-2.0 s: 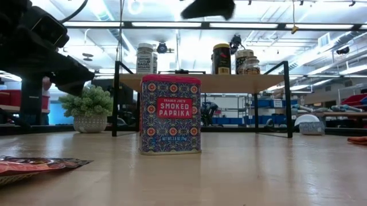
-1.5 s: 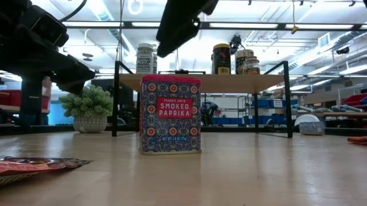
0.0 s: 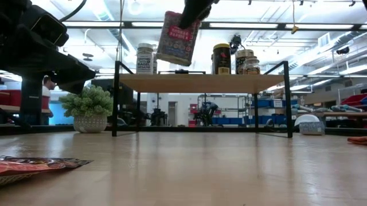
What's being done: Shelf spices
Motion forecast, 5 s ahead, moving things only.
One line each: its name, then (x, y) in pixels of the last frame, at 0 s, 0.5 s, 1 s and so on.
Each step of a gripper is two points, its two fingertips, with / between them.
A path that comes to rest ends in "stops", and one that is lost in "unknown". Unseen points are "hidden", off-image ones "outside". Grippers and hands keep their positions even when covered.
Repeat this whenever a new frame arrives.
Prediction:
smoked paprika tin: (178, 38) (181, 47) (184, 56) (188, 64) (190, 66) stops
robot's left gripper: (92, 75)/(73, 64) (95, 76)/(76, 65) (95, 76)/(76, 65) (95, 76)/(76, 66) (95, 76)/(76, 66) (95, 76)/(76, 66) (94, 78)/(75, 69) (94, 77)/(76, 67) (95, 77)/(76, 67) (102, 58)/(86, 43) (118, 33)/(104, 14)
robot's right gripper: (182, 28)/(182, 34) (186, 37)/(187, 39) (187, 54)/(188, 56) (187, 57)/(188, 60) (187, 55)/(188, 56) (186, 43)/(187, 45) (187, 1)/(187, 2) (144, 19)/(144, 20) outside (193, 85)/(193, 85) (212, 116)/(212, 116)

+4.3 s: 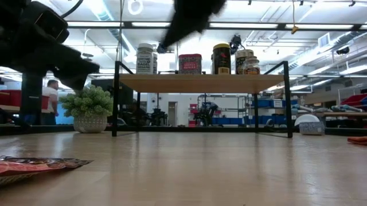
green black pepper tin: hidden hidden hidden hidden hidden hidden (21, 83) (128, 114) (147, 116) stops
orange spice pouch: (17, 169) (17, 169) (17, 169) (17, 169) (48, 164) (125, 149) (198, 146) stops
robot's left gripper: (97, 68)/(79, 56) (105, 48)/(90, 30) (130, 19)/(122, 1) outside outside outside outside (101, 140)/(101, 140) (116, 107)/(116, 107) (104, 55)/(104, 55) (94, 70)/(94, 70)
robot's right gripper: (164, 47)/(164, 47) (223, 118)/(223, 118) (154, 81)/(154, 81) (82, 84)/(82, 84) outside (152, 156)/(152, 156) (254, 61)/(254, 61) (292, 34)/(292, 34) (313, 65)/(313, 65) (316, 92)/(316, 92) (248, 104)/(248, 104)

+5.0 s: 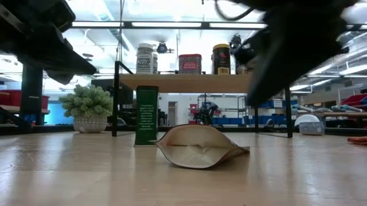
robot's right gripper: (248, 104)/(248, 104) (203, 55)/(203, 55) (157, 57)/(157, 57) (149, 66)/(141, 59) (169, 79)/(146, 63) (157, 74)/(135, 58) (156, 78)/(135, 63) (149, 69)/(126, 51) (145, 68)/(119, 41) (154, 78)/(124, 53) (163, 115)/(125, 92)

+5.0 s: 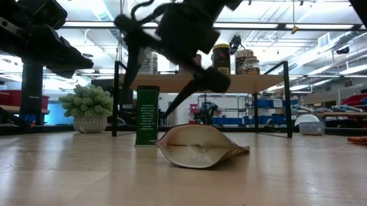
green black pepper tin: (147, 116) (144, 114) (166, 55) (186, 15) (198, 49) (196, 61) stops
robot's right gripper: (163, 115)/(125, 92) (154, 114)/(134, 103) (167, 52)/(158, 47) (195, 22)/(194, 23) (206, 48)/(204, 50) (204, 50)/(202, 52) (203, 40)/(202, 42) (197, 30)/(197, 31) (189, 42)/(189, 42) (185, 43)/(185, 43) (186, 45)/(186, 45)

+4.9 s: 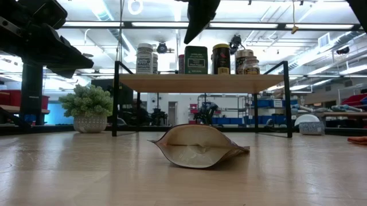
orange spice pouch: (198, 146) (198, 146) (198, 146) (198, 146) (198, 146) (198, 146) (194, 146) (177, 144) (182, 130) (180, 76) (174, 13)
robot's right gripper: (186, 44)/(186, 44) (184, 42)/(184, 42) (188, 47)/(188, 47) (193, 41)/(193, 41) (232, 41)/(232, 41) (261, 80)/(261, 80) (250, 135)/(248, 140) (197, 169)/(201, 160) (184, 139)/(184, 139) (183, 14)/(183, 14) outside

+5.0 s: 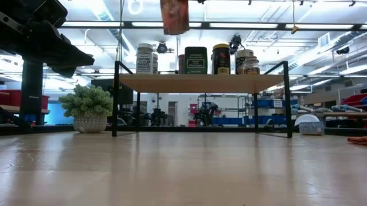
orange spice pouch: (174, 13) (176, 40) (174, 60) (175, 62) (178, 59) (179, 60) stops
robot's right gripper: outside (178, 29)/(178, 29) (174, 46)/(174, 46) (175, 49)/(175, 48) (177, 44)/(178, 44) (178, 46)/(179, 45) (179, 49)/(180, 48) stops

